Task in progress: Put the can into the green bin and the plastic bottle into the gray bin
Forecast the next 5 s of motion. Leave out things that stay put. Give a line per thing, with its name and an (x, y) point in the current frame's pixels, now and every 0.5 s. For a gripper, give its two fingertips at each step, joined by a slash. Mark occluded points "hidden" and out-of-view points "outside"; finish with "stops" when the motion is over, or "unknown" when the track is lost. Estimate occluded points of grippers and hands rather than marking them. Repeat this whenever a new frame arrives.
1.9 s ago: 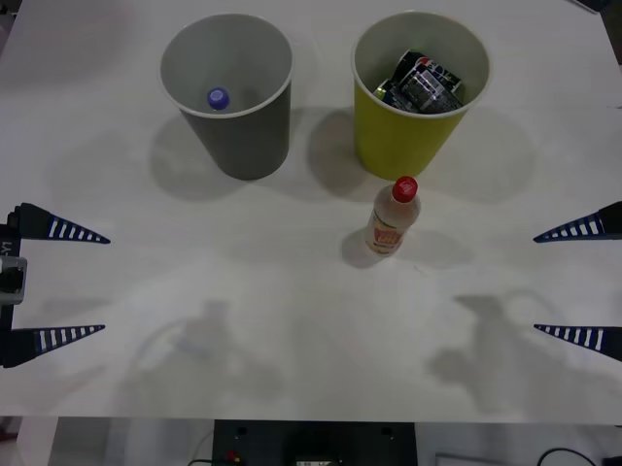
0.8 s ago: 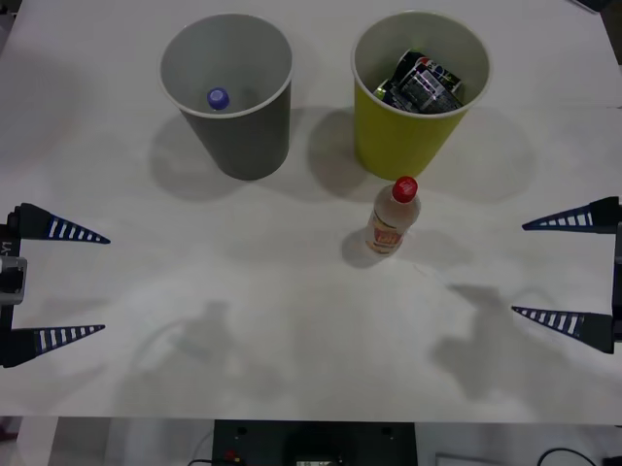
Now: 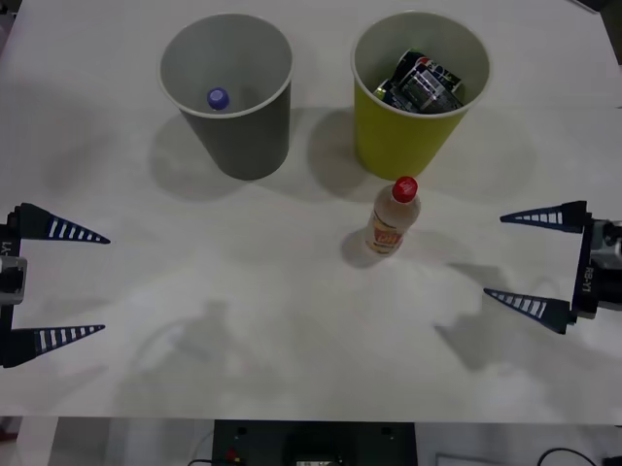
plastic bottle with red cap: (392, 218) (392, 218) (392, 218) (392, 218) (392, 218) (391, 219) (383, 224) (390, 229) (404, 229) (411, 219) (414, 205)
robot's right gripper: (489, 288)/(504, 222) (455, 275)/(475, 219) (422, 261)/(445, 210) (396, 254)/(421, 205) (373, 249)/(398, 201) (353, 246)/(380, 199) (356, 238)/(368, 214) (366, 234)/(372, 221) (387, 238)/(391, 225) (394, 241)/(399, 228) (400, 232)/(407, 219)

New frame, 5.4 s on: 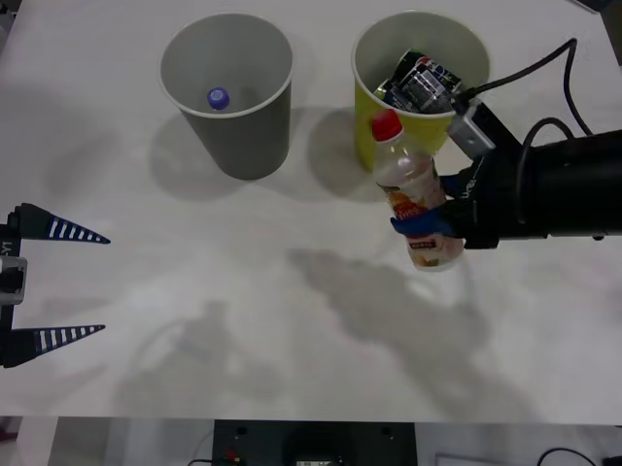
plastic bottle with red cap: (416, 193) (399, 148) (359, 86) (297, 34) (249, 11) (225, 25) (237, 74) (251, 103) (248, 115) stops
robot's right gripper: (395, 211)/(403, 198) (381, 169)/(389, 156) (343, 108)/(351, 96) (274, 41)/(284, 31) (222, 15)/(234, 6) (198, 7)/outside (179, 25)/outside (244, 21)/outside (335, 53)/(366, 10) (406, 121)/(425, 63) (480, 205)/(487, 131)

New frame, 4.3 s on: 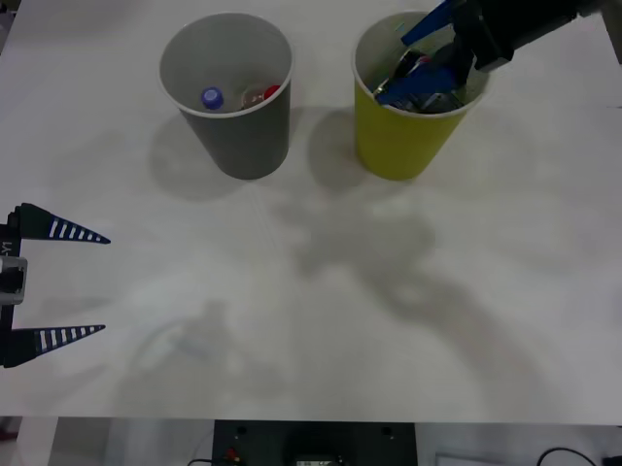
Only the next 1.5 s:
robot's right gripper: (383, 93)/(407, 41) (454, 178)/(466, 110) (515, 247)/(516, 168) (534, 285)/(531, 204)

